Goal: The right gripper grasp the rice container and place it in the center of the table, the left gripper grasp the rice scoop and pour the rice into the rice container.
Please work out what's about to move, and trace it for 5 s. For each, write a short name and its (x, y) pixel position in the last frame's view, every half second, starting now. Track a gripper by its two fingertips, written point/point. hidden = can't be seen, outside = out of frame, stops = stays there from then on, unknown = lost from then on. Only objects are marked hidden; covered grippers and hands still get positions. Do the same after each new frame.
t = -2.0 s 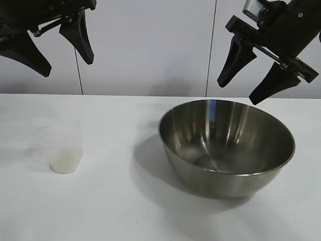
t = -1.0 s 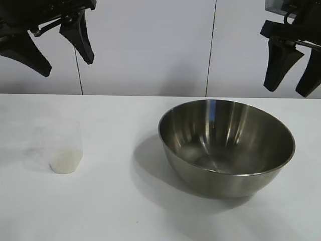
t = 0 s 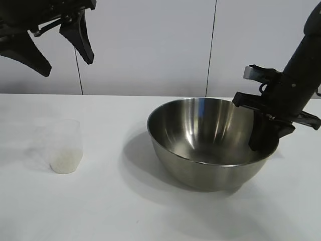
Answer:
stainless steel bowl: (213, 144) (187, 130) (140, 153) (138, 155) stops
left gripper: (48, 75)/(91, 63) (48, 75)/(91, 63) (48, 75)/(91, 63) (48, 75)/(91, 63) (46, 74)/(87, 64) (41, 72)/(77, 67) (32, 68)/(63, 66) (6, 84)/(26, 83) (36, 109)/(42, 99) (19, 123)/(22, 111) (16, 121)/(18, 109)
right gripper: (254, 149)/(266, 148) (229, 137)/(241, 137) (190, 160)/(200, 158) (183, 147)/(213, 155) (218, 103)/(251, 116) (232, 93)/(265, 105) (241, 86)/(275, 98) stops

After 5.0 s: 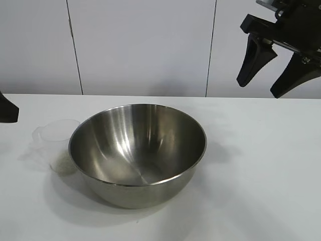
clear plastic rice scoop: (61, 146) (61, 146) (61, 146) (61, 146) (61, 146) (61, 146) (63, 146) (73, 143) (80, 140) (80, 139) (85, 138)
left gripper: (16, 121)/(18, 109) (19, 124)/(21, 112) (23, 130)/(25, 119) (30, 140)/(31, 129) (46, 160)/(47, 150) (33, 173)/(34, 163) (42, 153)/(44, 143) (56, 159)/(58, 149) (60, 150)/(62, 140) (54, 148)/(56, 140) (66, 134)/(66, 125)
right gripper: (241, 85)/(275, 97) (237, 67)/(269, 78) (235, 50)/(267, 60) (236, 44)/(267, 54) (236, 43)/(267, 53) (236, 43)/(267, 53) (236, 43)/(267, 53) (235, 58)/(266, 69) (235, 62)/(267, 73) stops

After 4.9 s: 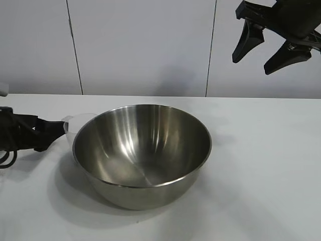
clear plastic rice scoop: (84, 139) (87, 137) (88, 137) (88, 137) (82, 131) (93, 108) (105, 86) (118, 87) (112, 92) (103, 89) (98, 84)
left gripper: (65, 132)/(65, 123) (70, 144)/(71, 136) (74, 139)/(75, 130) (77, 131)/(78, 123) (70, 122)/(71, 114) (80, 95)/(81, 86) (89, 68)/(91, 59) (112, 62)/(112, 52) (120, 67)/(124, 58) (117, 67)/(124, 58) (116, 62)/(124, 53)

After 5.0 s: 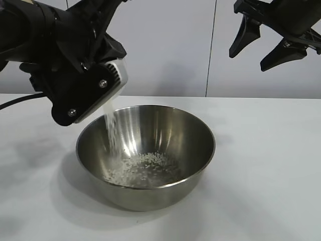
clear plastic rice scoop: (97, 84) (108, 75) (111, 61) (53, 83) (28, 134) (40, 153) (46, 153) stops
left gripper: (116, 63)/(125, 54) (112, 54)/(116, 46) (108, 49)/(110, 37) (43, 83)/(44, 68) (11, 131)/(10, 120) (20, 146)/(20, 137) (21, 160)/(21, 149) outside outside outside (19, 96)/(23, 82)

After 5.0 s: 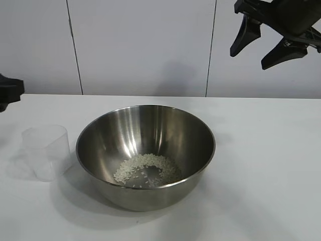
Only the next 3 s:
left gripper: (20, 98)/(23, 83) (6, 75)/(23, 67) (0, 51)/(30, 46) (28, 57)/(58, 50) (39, 60)/(70, 53) (38, 61)/(69, 54) (38, 62)/(69, 55)

